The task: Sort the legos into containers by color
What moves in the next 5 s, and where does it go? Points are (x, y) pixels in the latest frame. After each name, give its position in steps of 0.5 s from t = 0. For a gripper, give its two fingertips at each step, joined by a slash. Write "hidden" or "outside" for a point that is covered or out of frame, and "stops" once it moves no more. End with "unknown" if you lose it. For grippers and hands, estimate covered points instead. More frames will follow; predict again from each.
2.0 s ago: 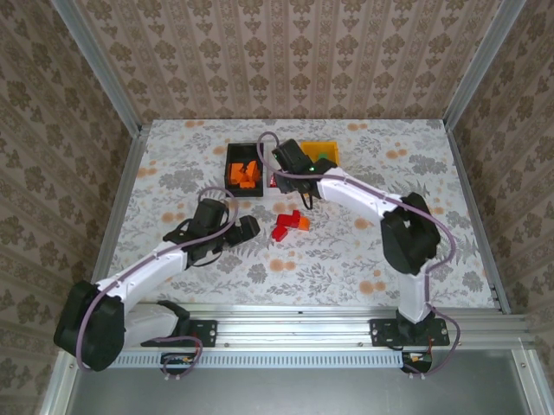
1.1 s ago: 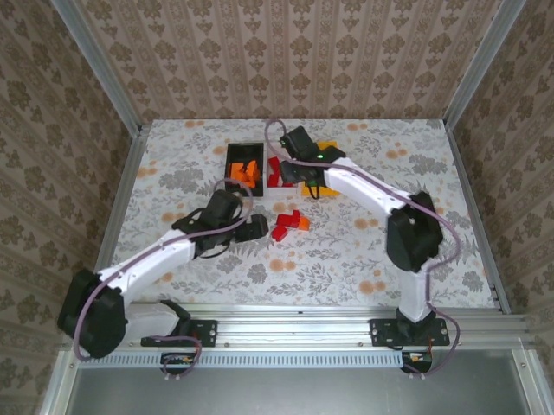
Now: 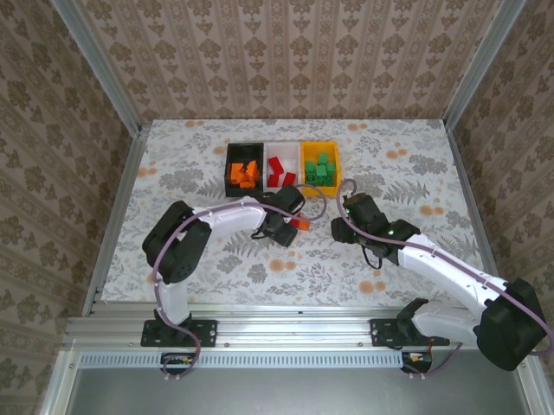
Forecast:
orange lego brick: (304, 223) (304, 223) (304, 223) (304, 223) (304, 223) (305, 223) (309, 223) (313, 223) stops
robot's left gripper: (272, 230)/(286, 239) (276, 231)/(283, 236) (284, 180)/(293, 184) (279, 168)/(287, 170) (275, 166)/(295, 172) (269, 192)/(291, 200) (267, 212)/(288, 219) (279, 212)/(300, 219) (271, 215)/(292, 219) (273, 218)/(292, 222) (274, 218)/(288, 222)

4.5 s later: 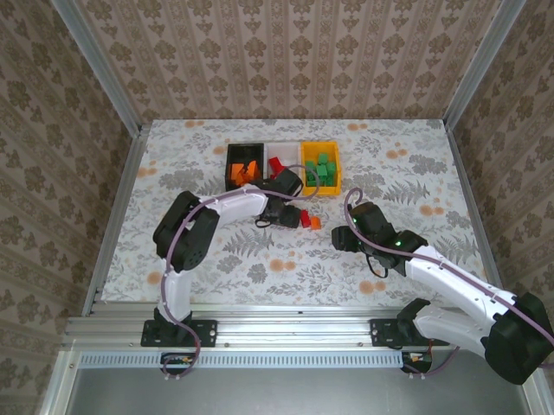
robot's left gripper: (273, 218)/(292, 222) (274, 218)/(288, 221) (275, 218)/(289, 221) (279, 168)/(293, 171) (278, 165)/(292, 168) (270, 165)/(291, 169) (222, 197)/(251, 194) (212, 222)/(240, 214) (212, 219)/(240, 212) (213, 219)/(240, 212) (209, 219)/(236, 210)
robot's right gripper: (337, 234)/(354, 233) (337, 233)/(355, 232) (337, 233)/(355, 232) (338, 233)/(355, 232) (339, 232)/(356, 231) (335, 229)/(351, 227) (301, 219)/(315, 214) (295, 214)/(307, 209) (293, 217)/(307, 211) (297, 219)/(305, 215) (282, 176)/(291, 173)

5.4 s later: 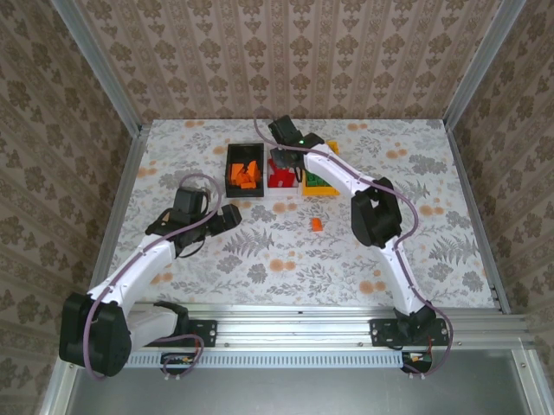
orange lego brick: (316, 224) (316, 224) (316, 224) hidden hidden hidden hidden hidden (246, 189) (224, 271) (222, 280)
robot's left gripper: (210, 227)/(236, 216) (212, 227)/(237, 216) (216, 224)/(240, 213) (223, 230)/(247, 219) (222, 231)/(246, 220) (213, 233)/(237, 220) (201, 239)/(223, 222) (200, 242)/(222, 225) (202, 241)/(224, 225) (214, 242)/(236, 231) (197, 283)/(225, 275)
robot's right gripper: (280, 159)/(289, 156) (276, 162)/(291, 157) (294, 175)/(314, 169) (308, 225)/(327, 221) (311, 223)/(319, 222) (298, 216)/(305, 214) (253, 169)/(260, 167) (244, 169)/(252, 167) (236, 170)/(252, 165) (243, 173)/(259, 167) (277, 191)/(296, 185)

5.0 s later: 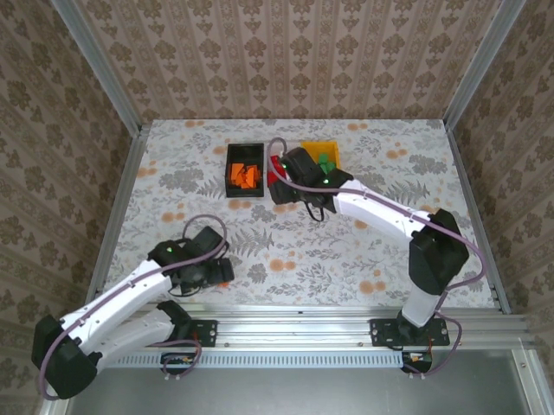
orange lego brick: (222, 280) hidden hidden hidden hidden hidden (251, 163) stops
robot's left gripper: (197, 282)/(225, 274) (212, 284)/(233, 280) (214, 284)/(224, 282) (230, 221)/(239, 219) (244, 162)/(252, 160) (230, 153)/(258, 149) (168, 199)/(203, 193) (156, 226)/(190, 224) (170, 203)/(201, 204) (168, 194)/(198, 195) (168, 194)/(198, 195)
robot's right gripper: (277, 190)/(295, 184) (301, 224)/(319, 218) (309, 224)/(327, 219) (321, 232)/(338, 228) (328, 233)/(346, 231) (330, 231)/(351, 228) (339, 203)/(371, 203) (363, 208)/(396, 204) (373, 203)/(404, 202) (372, 187)/(403, 188) (372, 189)/(403, 190)

